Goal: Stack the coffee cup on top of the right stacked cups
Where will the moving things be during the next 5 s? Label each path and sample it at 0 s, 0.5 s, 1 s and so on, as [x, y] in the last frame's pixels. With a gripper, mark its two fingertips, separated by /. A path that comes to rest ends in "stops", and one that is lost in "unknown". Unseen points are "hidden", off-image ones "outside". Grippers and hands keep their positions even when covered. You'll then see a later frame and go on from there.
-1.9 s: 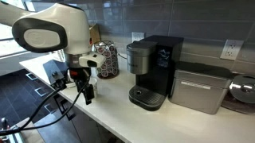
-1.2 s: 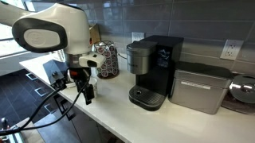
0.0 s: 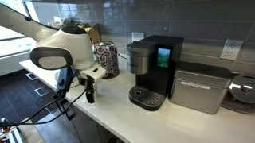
speckled white paper coffee cup: [91, 87] [91, 87] [91, 86] [90, 84] [90, 83] [90, 83] [90, 83] [90, 84] [90, 84] [90, 84] [91, 81]
gripper: [93, 102]/[91, 90] [90, 100]/[90, 87] [88, 98]/[88, 85] [86, 95]/[88, 83] [86, 91]/[89, 80] [87, 91]/[90, 79] [86, 90]/[93, 79] [85, 91]/[94, 82] [83, 89]/[93, 82] [82, 89]/[94, 82] [83, 89]/[95, 84]

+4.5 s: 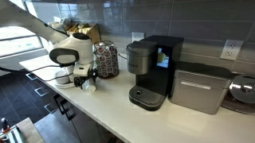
speckled white paper coffee cup: [90, 84] [91, 81] [93, 78] [94, 75] [93, 63] [91, 57] [91, 53] [85, 37] [76, 22] [74, 20] [66, 12]
gripper: [82, 89]/[94, 82] [83, 89]/[95, 83] [87, 88]/[94, 84] [92, 79]/[97, 74] [92, 68]/[95, 61] [90, 62]/[91, 55] [91, 62]/[91, 55] [87, 43]/[84, 36] [78, 27]/[73, 21] [78, 26]/[71, 20] [71, 14]/[62, 9]

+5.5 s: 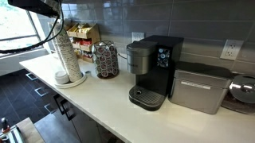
speckled white paper coffee cup: [58, 7] [56, 7] [55, 8] [55, 11] [55, 14] [55, 17] [56, 20] [57, 22] stops
gripper: [60, 2]/outside outside [54, 1]/outside [50, 1]/[39, 1] [54, 7]/[44, 7] [56, 8]/[46, 9] [58, 10]/[48, 11] [59, 12]/[50, 14] [62, 11]/[46, 13] [60, 8]/[43, 10] [59, 6]/[42, 8]

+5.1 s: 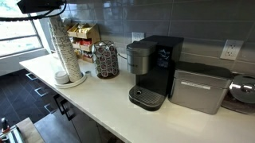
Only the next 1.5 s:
gripper: [59, 6]/[42, 8] [60, 7]/[43, 10] [58, 1]/[41, 4] outside

